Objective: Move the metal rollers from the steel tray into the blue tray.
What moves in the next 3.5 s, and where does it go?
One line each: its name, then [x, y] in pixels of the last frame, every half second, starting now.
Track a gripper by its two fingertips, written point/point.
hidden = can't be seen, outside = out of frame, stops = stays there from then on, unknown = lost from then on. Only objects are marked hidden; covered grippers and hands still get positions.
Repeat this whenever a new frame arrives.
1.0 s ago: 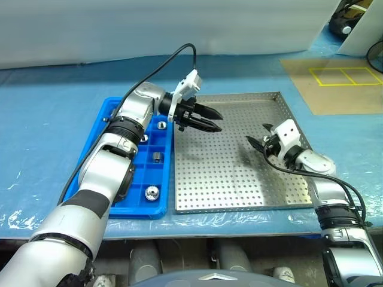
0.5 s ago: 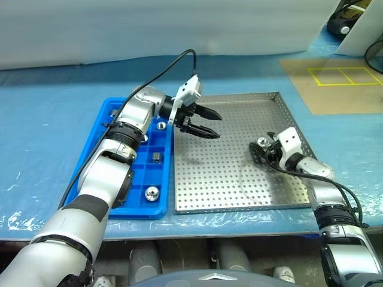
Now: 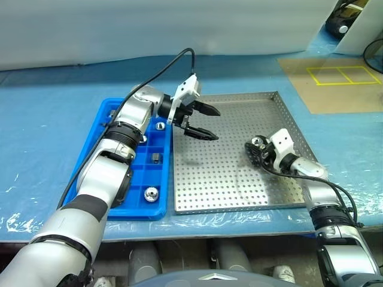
shiny metal roller: [257, 142] [197, 122] [164, 141] [145, 161] [152, 165] [154, 165] [144, 167] [141, 168]
left gripper: [218, 139]/[221, 115] [188, 115]/[186, 92] [153, 129]/[146, 106] [135, 148]/[124, 124] [141, 141]/[131, 119] [150, 136]/[141, 113] [163, 141]/[158, 121] [171, 146]/[166, 127]
right gripper: [245, 144]/[259, 136] [188, 128]/[193, 115] [157, 151]/[158, 135] [138, 171]/[137, 154] [144, 170]/[143, 147] [163, 155]/[166, 131] [210, 145]/[218, 123] [229, 140]/[238, 119]

